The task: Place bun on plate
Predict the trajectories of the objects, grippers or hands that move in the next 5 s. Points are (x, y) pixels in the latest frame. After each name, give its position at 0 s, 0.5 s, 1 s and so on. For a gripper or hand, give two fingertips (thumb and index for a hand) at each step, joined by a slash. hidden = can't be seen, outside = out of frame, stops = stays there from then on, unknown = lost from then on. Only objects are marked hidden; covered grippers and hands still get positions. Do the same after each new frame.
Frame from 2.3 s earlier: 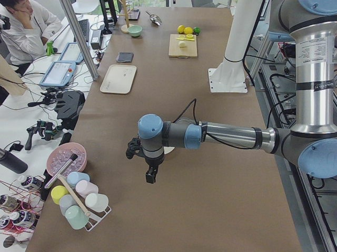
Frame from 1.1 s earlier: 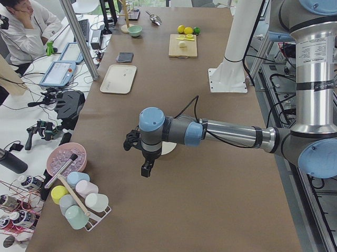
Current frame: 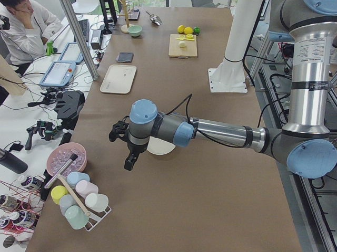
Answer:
round cream plate: (161, 141) (161, 141) (161, 141) (161, 141) (161, 140) (161, 140) (159, 130) (157, 119) (161, 106) (165, 93) (168, 81)
robot's left gripper: (130, 168)/(139, 152) (135, 166)/(143, 150) (141, 166)/(146, 150) (149, 165)/(153, 150) (155, 162)/(158, 148) (158, 159)/(159, 152) (158, 152)/(158, 152) (155, 129)/(155, 129) (158, 103)/(158, 102) (168, 89)/(168, 88) (169, 89)/(168, 84)
robot's right gripper: outside (166, 8)/(166, 4) (167, 20)/(168, 16) (171, 27)/(171, 23) (173, 32)/(174, 28) (173, 32)/(174, 28) (173, 32)/(174, 28) (173, 32)/(174, 28) (173, 32)/(174, 28) (174, 37)/(175, 33) (178, 44)/(178, 39)

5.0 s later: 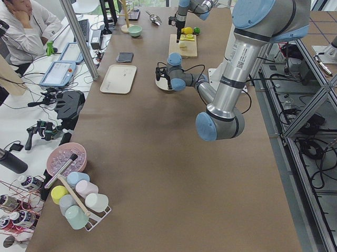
small pale bun: (182, 44) (182, 44) (182, 44) (178, 47) (173, 52) (172, 61) (172, 69) (171, 76) stops
robot's left gripper: (169, 89)/(169, 84) (159, 90)/(158, 78) (139, 97)/(141, 85) (113, 119)/(119, 105) (106, 172)/(116, 153) (126, 203)/(134, 182) (127, 203)/(134, 182) (127, 203)/(135, 182) (128, 204)/(135, 183) (132, 202)/(136, 181) (134, 179)/(136, 160)
robot's right gripper: (177, 44)/(178, 39) (181, 47)/(181, 42) (182, 48)/(182, 45) (178, 48)/(178, 48) (173, 55)/(173, 55) (174, 65)/(174, 64) (171, 76)/(172, 74) (171, 79)/(172, 72) (169, 78)/(171, 71) (157, 65)/(159, 59) (152, 44)/(153, 38)

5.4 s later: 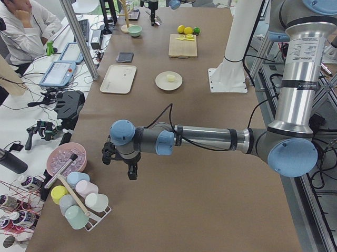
robot's right gripper: (153, 28)/(153, 23) (162, 15)/(161, 10) (169, 7)/(169, 3) (172, 6)/(172, 2) stops

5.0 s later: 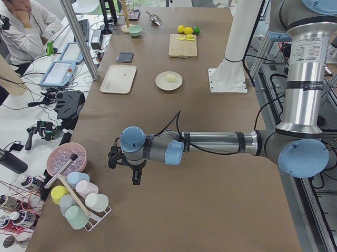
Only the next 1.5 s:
hand on the left: (15, 16)/(13, 11) (17, 14)/(17, 9) (31, 21)/(32, 19) (43, 28)/(47, 29)

